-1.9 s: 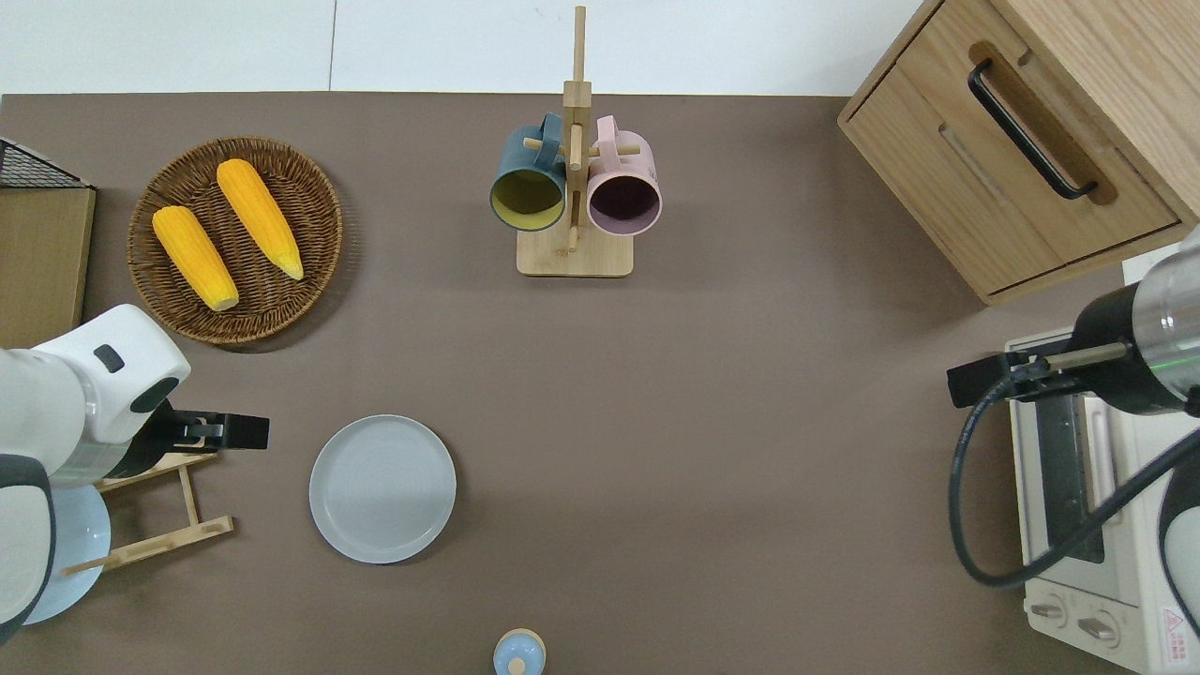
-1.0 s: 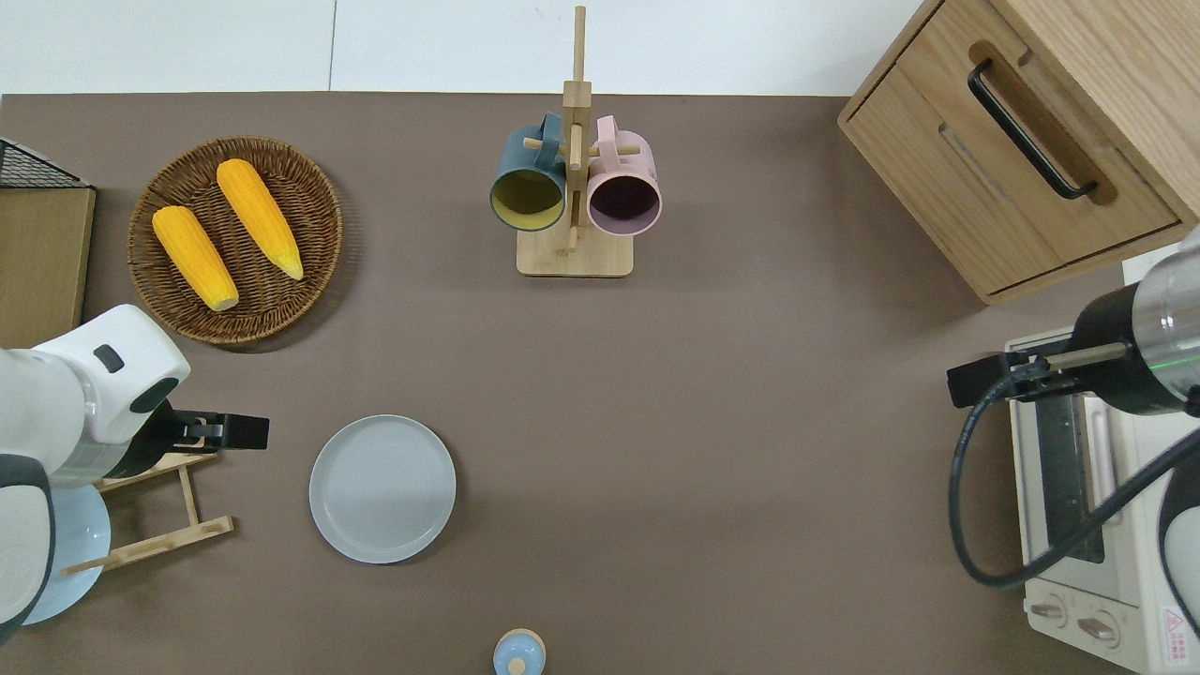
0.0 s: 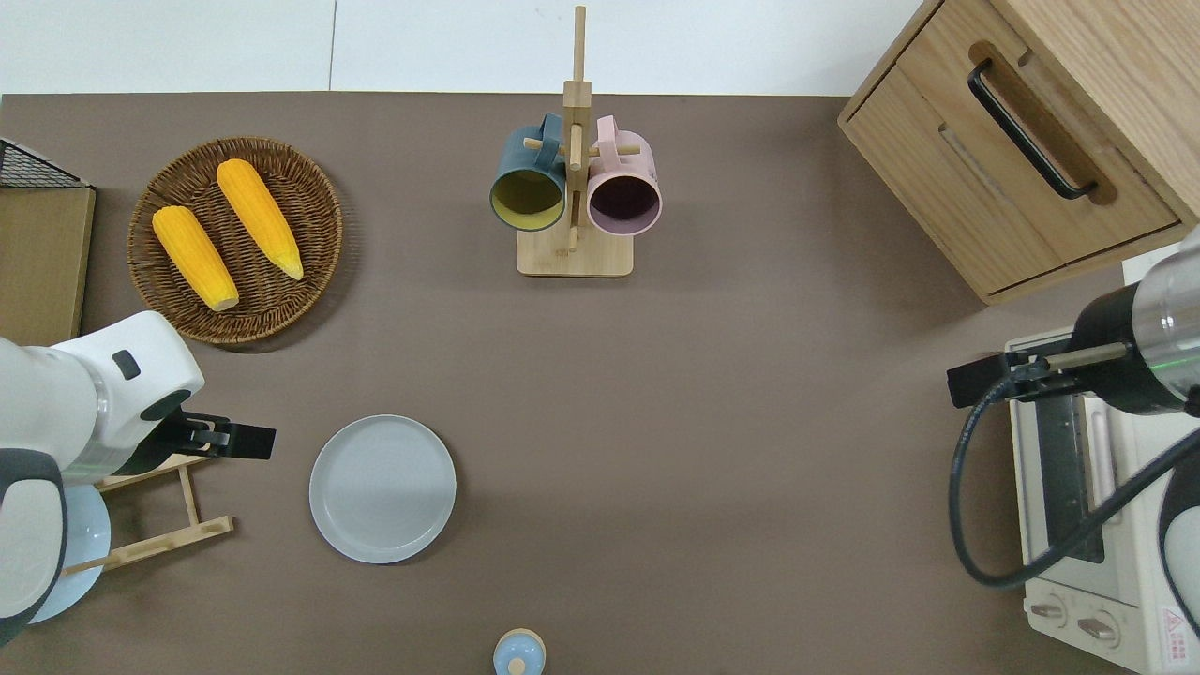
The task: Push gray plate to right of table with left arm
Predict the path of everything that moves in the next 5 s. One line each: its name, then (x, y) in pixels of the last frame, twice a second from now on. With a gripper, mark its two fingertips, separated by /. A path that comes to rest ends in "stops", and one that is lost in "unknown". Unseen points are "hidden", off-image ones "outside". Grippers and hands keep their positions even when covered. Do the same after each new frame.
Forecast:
gray plate: (382, 487) (382, 487) (382, 487) (382, 487) (382, 487) (382, 487) (382, 487) (382, 487) (389, 487) (396, 485) (445, 482)
robot's left gripper: (265, 443)/(178, 431) (276, 430)/(192, 424) (313, 438)/(234, 434) (327, 454)/(253, 451) (338, 470)/(268, 468) (341, 476)/(273, 475) (349, 480)/(282, 477) (349, 480)/(293, 479) (334, 479)/(324, 479) (332, 479)/(329, 479) (372, 480)/(369, 480)

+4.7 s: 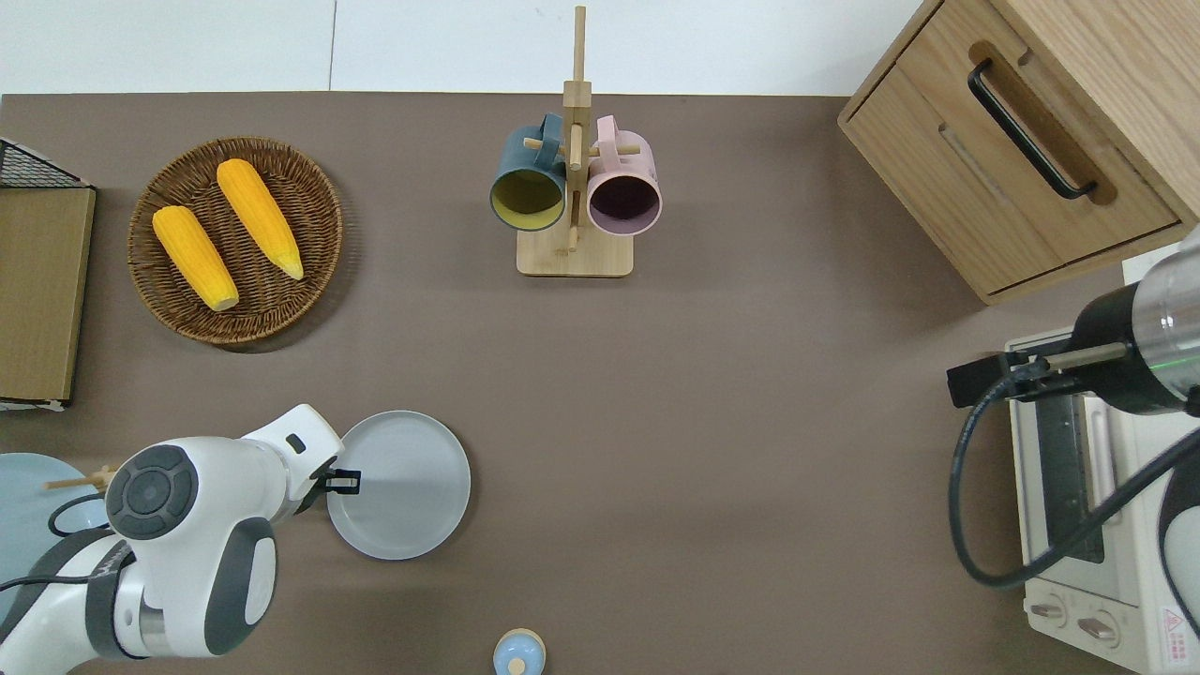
gray plate: (397, 484) (469, 480) (541, 477) (614, 476) (682, 477) (722, 480) (734, 481) (745, 481) stops
robot's left gripper: (337, 479)/(334, 479) (394, 481)/(391, 482) (479, 485)/(476, 485) (548, 488)/(546, 488) (623, 495)/(620, 495) (661, 499)/(659, 500) (687, 501)/(685, 502) (694, 500)/(665, 510) (697, 465)/(633, 486) (623, 408)/(546, 415) (483, 373)/(392, 372)

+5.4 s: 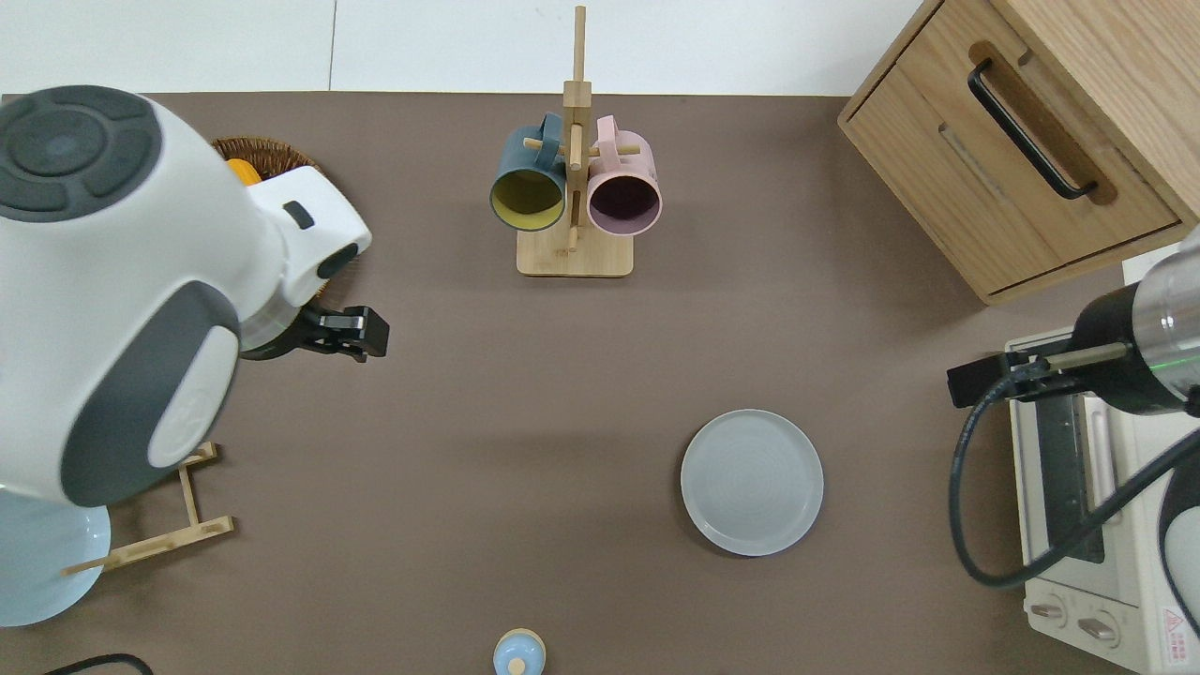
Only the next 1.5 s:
robot's left gripper: (358, 352)/(260, 345) (229, 346)/(132, 331) (229, 330)/(140, 318) (247, 329)/(161, 319)

